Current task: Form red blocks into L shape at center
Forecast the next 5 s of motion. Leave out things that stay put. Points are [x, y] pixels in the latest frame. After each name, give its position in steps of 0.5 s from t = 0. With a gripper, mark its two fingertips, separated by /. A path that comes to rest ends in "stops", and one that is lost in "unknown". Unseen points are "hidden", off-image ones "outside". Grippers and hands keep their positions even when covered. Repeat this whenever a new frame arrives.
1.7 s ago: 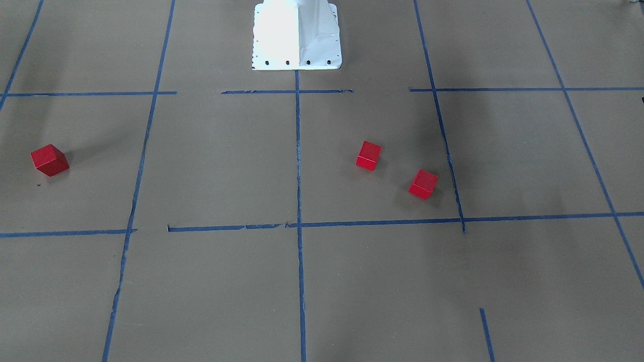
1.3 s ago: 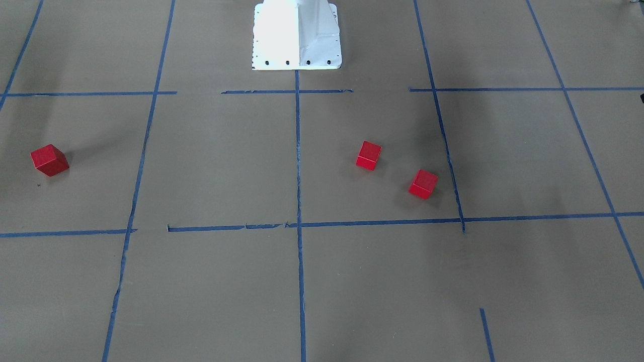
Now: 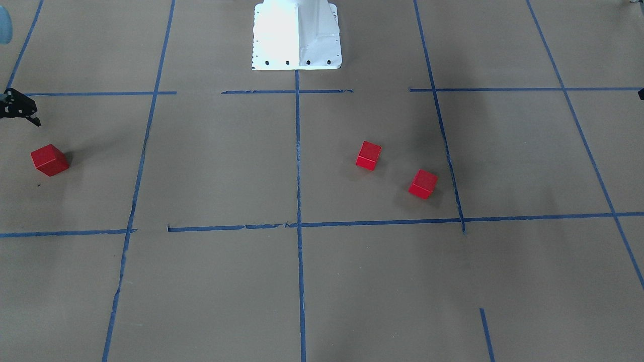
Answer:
red cube: [49, 160] [49, 160] [49, 160] [51, 160] [54, 160] [103, 152] [177, 143] [252, 137] [283, 136] [293, 138] [299, 139]
robot's left gripper: outside/[640, 96] outside/[640, 96] outside/[641, 95] outside/[641, 94] outside/[641, 94] outside/[640, 92] outside/[640, 92] outside/[638, 94] outside/[620, 99] outside/[613, 99] outside/[612, 99]
robot's right gripper: [38, 125]/outside [55, 137]/[18, 154] [60, 148]/[24, 164] [64, 150]/[28, 165] [64, 152]/[36, 164] [104, 149]/[83, 157] [205, 135]/[185, 139] [277, 131]/[257, 132] [305, 138]/[285, 138] stops

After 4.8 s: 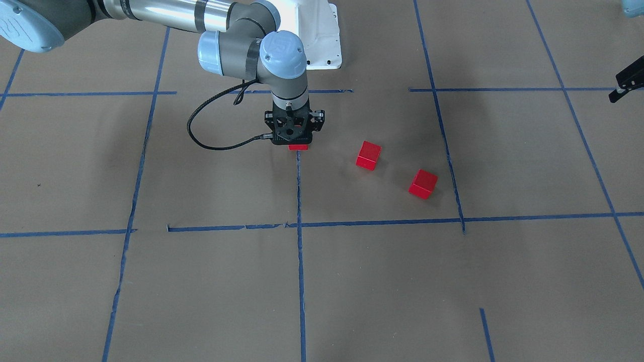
robot's left gripper: outside/[612, 99] outside/[612, 99] outside/[612, 99] outside/[612, 98] outside/[608, 100] [598, 127]/[559, 112] [495, 135]/[460, 116] [412, 131]/[379, 116] [387, 147]/[356, 134] [386, 157]/[355, 145] [385, 162]/[355, 151]
robot's right gripper: [308, 137]/[289, 137] [307, 137]/[287, 137] [307, 136]/[287, 137] [309, 135]/[287, 137] [311, 131]/[277, 134] [274, 119]/[238, 122] [251, 107]/[215, 111] stops

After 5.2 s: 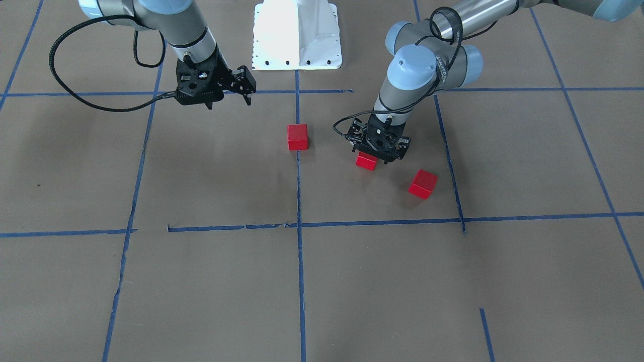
red cube: [368, 156] [349, 157] [329, 157] [310, 158] [305, 153] [301, 150] stops
robot's left gripper: [382, 164]/[354, 154] [372, 166]/[353, 160] [342, 174]/[322, 170] [319, 164]/[299, 164] [312, 156]/[292, 157] [310, 155]/[291, 156] [311, 155]/[291, 156] [309, 155]/[289, 156] [310, 155]/[290, 155] [312, 155]/[285, 155] [318, 156]/[284, 156]
robot's right gripper: [249, 104]/[213, 108] [249, 103]/[213, 107] [231, 100]/[195, 104] [220, 102]/[183, 105] stops

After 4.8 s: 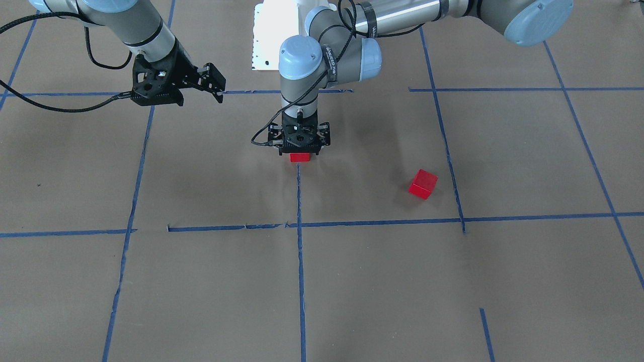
red cube: [424, 184] [424, 184] [424, 184] [424, 184] [424, 184] [424, 184] [424, 184] [424, 185] [425, 186] [402, 176] [379, 166]
robot's left gripper: [315, 154]/[282, 155] [343, 157]/[308, 155] [413, 175]/[376, 165] [461, 189]/[425, 175] [461, 198]/[427, 184] [448, 192]/[415, 178] [435, 188]/[404, 174] [434, 193]/[404, 181] [431, 197]/[412, 190] [420, 192]/[399, 189] [389, 170]/[372, 179]
robot's right gripper: [220, 101]/[184, 104] [214, 99]/[178, 101] [207, 96]/[170, 98] stops

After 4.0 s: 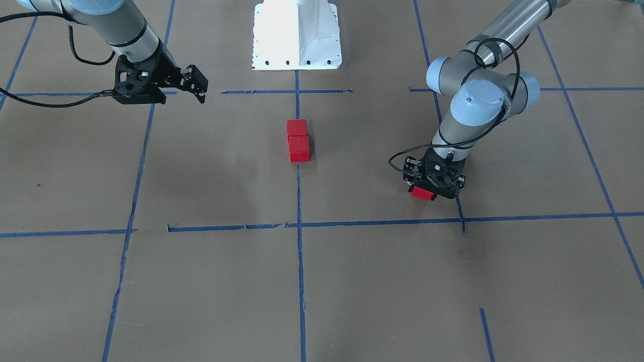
red cube: [425, 186] [402, 176] [379, 166] [364, 155] [348, 145] [335, 139] [330, 142] [325, 146] [323, 146] stops
robot's left gripper: [431, 197]/[412, 190] [420, 192]/[399, 189] [389, 170]/[372, 179] [358, 147]/[350, 162] [347, 138]/[344, 154] [343, 135]/[343, 151] [337, 137]/[338, 154] [331, 140]/[334, 156] [329, 141]/[331, 157] stops

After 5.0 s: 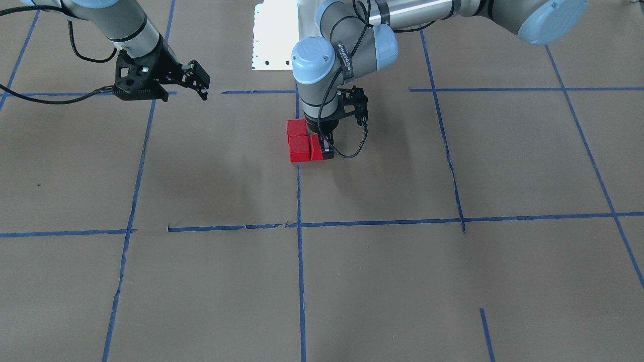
robot's left gripper: [326, 141]/[329, 158] [326, 141]/[328, 158] [324, 143]/[326, 160] [322, 134]/[325, 163] [321, 126]/[321, 155] [345, 101]/[334, 128] [403, 88]/[377, 107] [496, 80]/[461, 89] [576, 81]/[534, 82] outside/[616, 88] outside
robot's right gripper: [205, 98]/[168, 100] [205, 98]/[168, 99] [205, 98]/[168, 99] [205, 98]/[169, 99] [203, 96]/[167, 97] [175, 104]/[138, 103] [111, 115]/[72, 114] [29, 126]/outside outside outside outside

